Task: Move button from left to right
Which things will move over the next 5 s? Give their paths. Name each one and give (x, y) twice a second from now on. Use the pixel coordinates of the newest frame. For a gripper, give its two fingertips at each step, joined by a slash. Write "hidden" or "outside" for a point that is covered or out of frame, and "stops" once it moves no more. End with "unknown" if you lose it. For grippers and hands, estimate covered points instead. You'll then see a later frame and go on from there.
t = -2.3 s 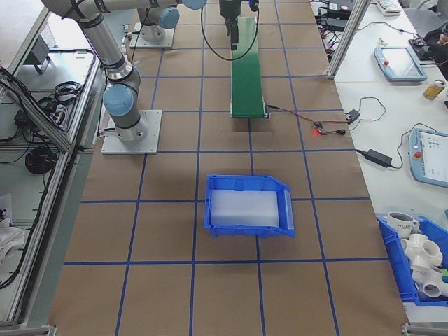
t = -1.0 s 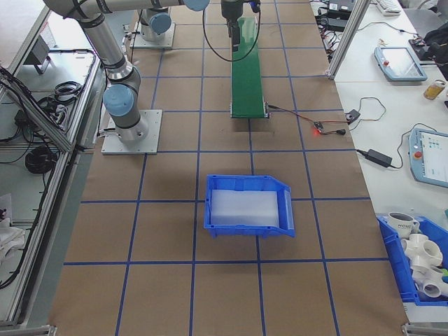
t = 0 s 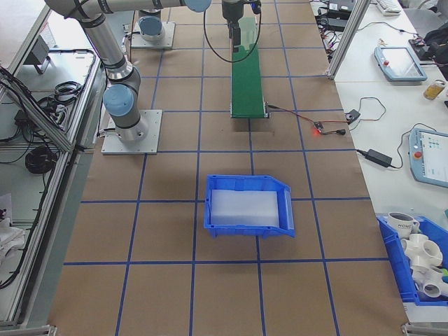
left gripper: (236, 52)/(232, 38) (236, 52)/(232, 38) (236, 52)/(232, 38) (236, 52)/(232, 38) (236, 52)/(232, 38) (236, 52)/(232, 38) (236, 52)/(232, 38) (242, 65)/(238, 51) (248, 79)/(245, 67) (252, 88)/(249, 77) (251, 88)/(250, 79)

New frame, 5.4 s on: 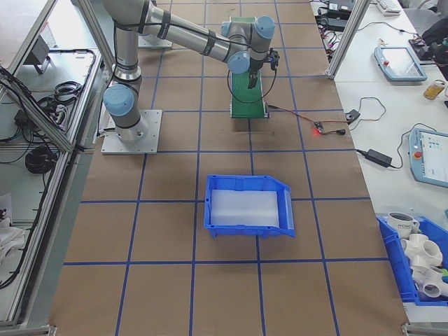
green push button: hidden hidden hidden (247, 85) (249, 87) (250, 109) (250, 145) (249, 180) (248, 198) (247, 206) (246, 207)
left gripper: (251, 88)/(251, 80) (248, 86)/(249, 78) (248, 86)/(249, 80) (247, 87)/(248, 82) (249, 89)/(250, 84) (251, 111)/(250, 106) (251, 147)/(249, 142) (251, 184)/(248, 178) (252, 204)/(248, 196) (253, 215)/(247, 204) (245, 177)/(238, 162)

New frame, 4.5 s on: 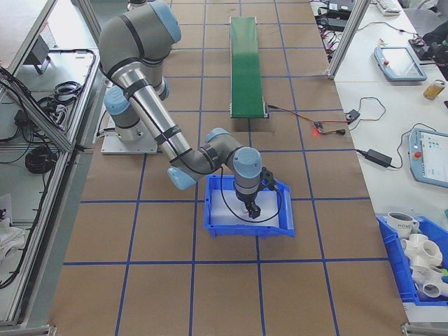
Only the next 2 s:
left gripper: (253, 216)/(247, 204) (244, 174)/(237, 159) (238, 129)/(231, 112) (241, 86)/(233, 70) (242, 62)/(236, 48)

